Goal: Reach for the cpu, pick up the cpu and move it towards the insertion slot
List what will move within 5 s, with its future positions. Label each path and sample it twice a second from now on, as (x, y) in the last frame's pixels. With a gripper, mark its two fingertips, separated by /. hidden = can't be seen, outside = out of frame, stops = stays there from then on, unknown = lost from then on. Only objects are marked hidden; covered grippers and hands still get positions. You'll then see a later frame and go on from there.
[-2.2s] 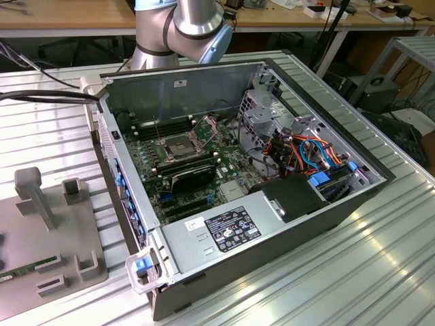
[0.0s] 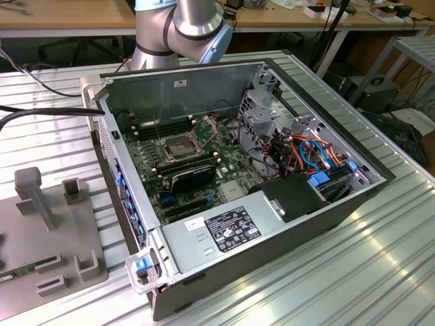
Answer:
gripper: outside outside outside outside (1, 258)/outside outside (1, 259)/outside (3, 259)/outside (0, 260)/outside stops

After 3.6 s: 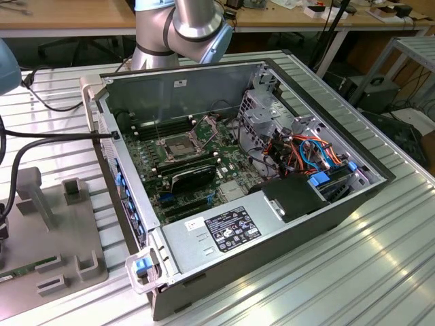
gripper: (3, 259)/outside (0, 260)/outside (0, 260)/outside outside outside outside outside outside outside outside outside

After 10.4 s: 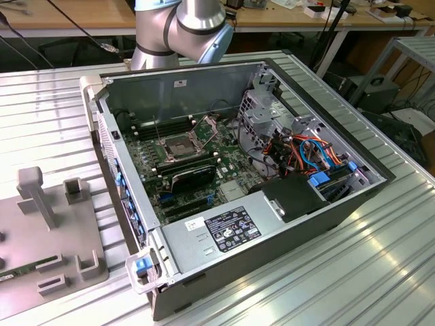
silver square cpu: hidden hidden hidden hidden hidden hidden hidden (0, 153) (6, 151) (12, 149) (18, 147)
gripper: outside outside outside outside outside outside (5, 166)/outside (15, 164)/outside (25, 162)/outside (36, 159)/outside (44, 157)/(0, 166)

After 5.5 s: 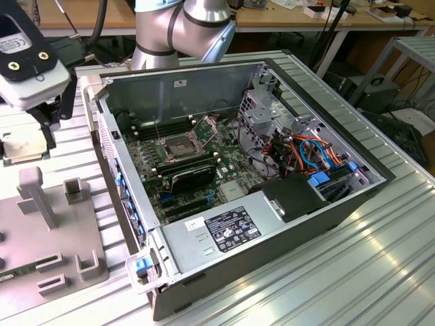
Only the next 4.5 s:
silver square cpu: (24, 145) (35, 144) (45, 142) (56, 140) (68, 138) (78, 136) (89, 134) (97, 133) (106, 131) (112, 130)
gripper: (53, 155)/(10, 164) (61, 153)/(19, 162) (70, 152)/(29, 160) (80, 149)/(40, 158) (90, 147)/(51, 155) (99, 145)/(62, 153) (108, 143)/(71, 150) (116, 141)/(80, 149) (124, 139)/(89, 147) (132, 138)/(97, 145)

